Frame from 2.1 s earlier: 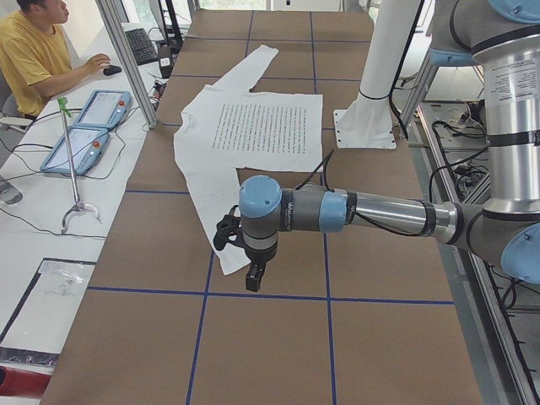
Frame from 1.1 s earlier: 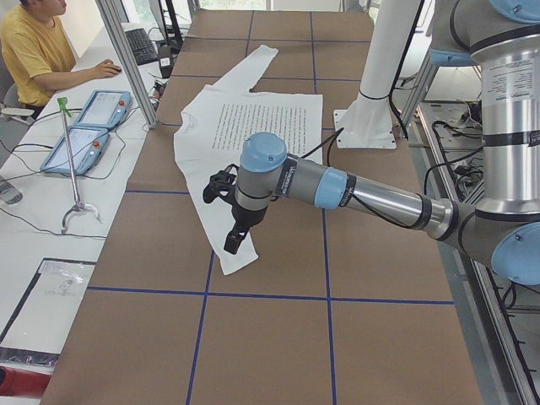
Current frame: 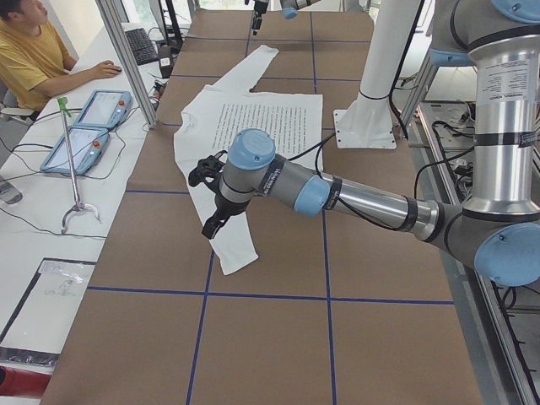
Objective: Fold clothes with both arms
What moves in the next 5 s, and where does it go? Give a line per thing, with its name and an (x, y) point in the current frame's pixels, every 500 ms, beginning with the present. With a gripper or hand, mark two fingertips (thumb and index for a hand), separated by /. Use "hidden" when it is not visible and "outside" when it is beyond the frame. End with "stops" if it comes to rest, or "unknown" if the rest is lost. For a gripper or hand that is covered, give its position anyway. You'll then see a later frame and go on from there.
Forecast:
robot's left gripper: (210, 236)/(231, 214) (212, 235)/(232, 213) (213, 233)/(234, 211) (215, 235)/(235, 212) (217, 237)/(237, 214) (218, 238)/(237, 215) (218, 239)/(237, 216) (218, 239)/(237, 216) (218, 241)/(237, 218) (218, 246)/(238, 222) (219, 249)/(238, 225)
robot's right gripper: (255, 33)/(253, 27) (256, 46)/(255, 40) (261, 49)/(260, 43) (263, 50)/(262, 45) (263, 49)/(263, 48) (261, 43)/(261, 43) (251, 31)/(251, 31) (232, 21)/(232, 21) (226, 37)/(226, 37) (218, 71)/(219, 71) (219, 110)/(219, 110)

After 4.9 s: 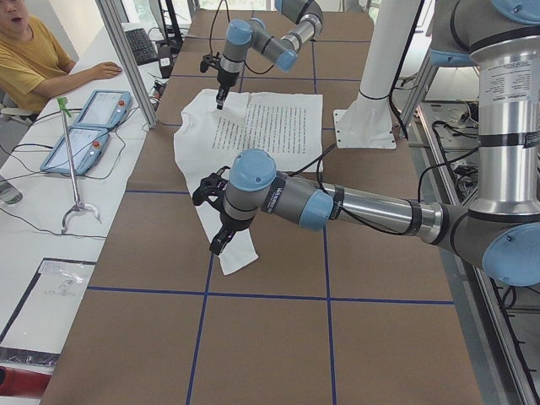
hand on the left: (110, 65)/(121, 68) (109, 65)/(119, 66) (108, 65)/(117, 64) (91, 56)/(97, 52) (54, 36)/(55, 28) (27, 21)/(23, 10) (25, 22)/(22, 11) stops
robot's left gripper: (219, 249)/(238, 225) (219, 251)/(237, 226) (211, 243)/(231, 219) (198, 228)/(221, 207) (211, 230)/(234, 213) (223, 250)/(245, 235) (237, 260)/(257, 245) (243, 261)/(261, 248) (247, 262)/(258, 254) (252, 254)/(252, 253) (230, 226)/(230, 226)
robot's right gripper: (219, 105)/(219, 105) (215, 121)/(216, 120) (205, 119)/(213, 108) (194, 89)/(201, 78) (208, 51)/(209, 42) (231, 22)/(228, 15) (250, 14)/(247, 7) stops

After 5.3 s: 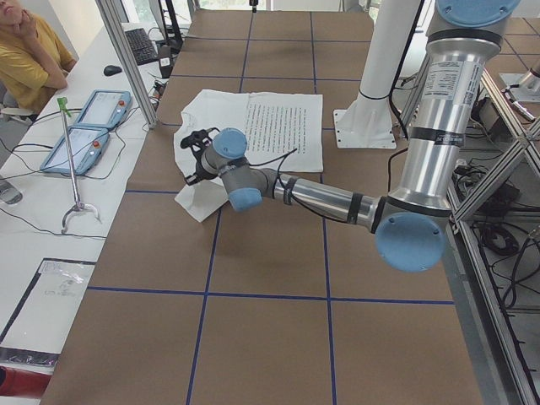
white long-sleeved shirt: (239, 141) (242, 137) (245, 133) (248, 129) stops
hand on the left: (23, 24)/(17, 14) (33, 30)/(28, 22) (44, 37)/(39, 30) (55, 43)/(50, 38) outside outside outside outside outside outside outside
robot's left gripper: (201, 190)/(202, 190) (180, 119)/(180, 119) (210, 79)/(210, 79) (239, 76)/(239, 76) (251, 84)/(255, 80) (238, 96)/(251, 86) (235, 116)/(250, 105) (254, 137)/(268, 124) (286, 151)/(294, 134) (310, 164)/(312, 150) (314, 171)/(316, 159)
robot's right gripper: (254, 14)/(251, 7) (254, 14)/(251, 8) (256, 14)/(253, 7) (256, 13)/(254, 6) (256, 13)/(254, 6) (254, 17)/(251, 11) (256, 35)/(255, 29) (279, 56)/(279, 49) (303, 70)/(303, 62) (308, 72)/(308, 65) (308, 72)/(308, 65)

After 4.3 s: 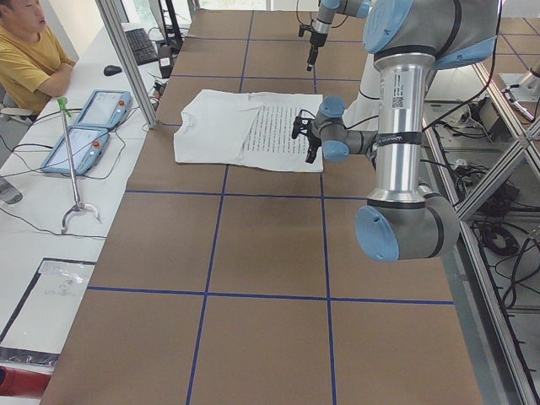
robot's left gripper: (304, 160)/(308, 144) (312, 170)/(314, 157) (316, 172)/(317, 162) (318, 171)/(318, 163) (319, 172)/(319, 165) (323, 169)/(323, 167) (323, 164)/(323, 163) (323, 157)/(323, 157) stops
robot's right gripper: (308, 72)/(308, 65) (308, 72)/(308, 65) (308, 72)/(308, 65) (308, 72)/(308, 65) (308, 72)/(308, 65) (309, 73)/(309, 66) (312, 77)/(313, 70) (313, 90)/(316, 85) (314, 96)/(317, 90) stops

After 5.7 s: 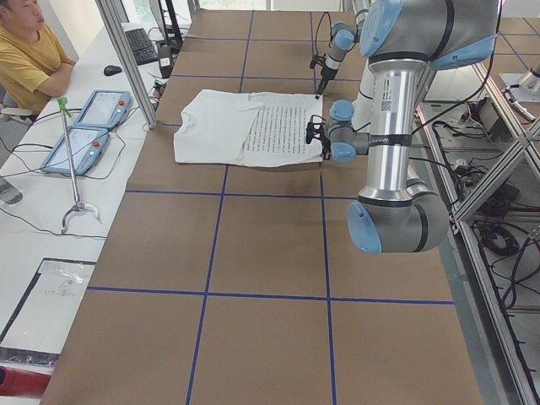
robot's left gripper: (322, 156)/(322, 156) (322, 156)/(322, 155) (325, 145)/(325, 145) (333, 113)/(333, 112) (299, 103)/(299, 102) (255, 109)/(255, 109) (225, 122)/(226, 122) (209, 140)/(209, 140) (208, 145)/(208, 145) (209, 148)/(215, 139) (241, 155)/(250, 140)
robot's right gripper: (316, 100)/(319, 94) (317, 98)/(318, 97) (319, 84)/(319, 83) (325, 54)/(325, 54) (306, 42)/(306, 42) (273, 41)/(273, 40) (239, 59)/(239, 59) (224, 76)/(224, 75) (223, 78)/(224, 77) (222, 79)/(226, 73) (224, 80)/(229, 70)

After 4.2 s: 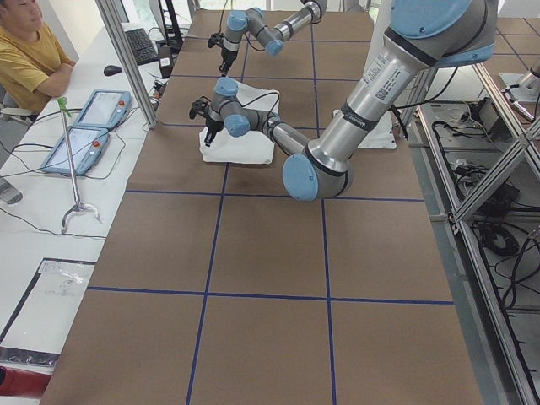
white long-sleeved shirt: (240, 125) (239, 125) (239, 126) (239, 126) (239, 126) (240, 127) (241, 128) (232, 141) (222, 154) (215, 156) (211, 157)
robot's left gripper: (207, 146)/(209, 144) (218, 151)/(227, 138) (253, 158)/(261, 142) (260, 163)/(266, 148) (263, 163)/(266, 152) (266, 161)/(268, 154) (268, 159)/(268, 158) (229, 178)/(229, 177) (178, 178)/(178, 177) (162, 171)/(162, 170) (165, 174)/(178, 163)
robot's right gripper: (224, 78)/(224, 77) (223, 80)/(228, 71) (224, 80)/(229, 70) (224, 80)/(229, 70) (224, 80)/(229, 71) (224, 80)/(229, 71) (224, 80)/(229, 71) (225, 82)/(230, 72) (229, 86)/(234, 77) (231, 93)/(236, 85) (225, 109)/(233, 101)

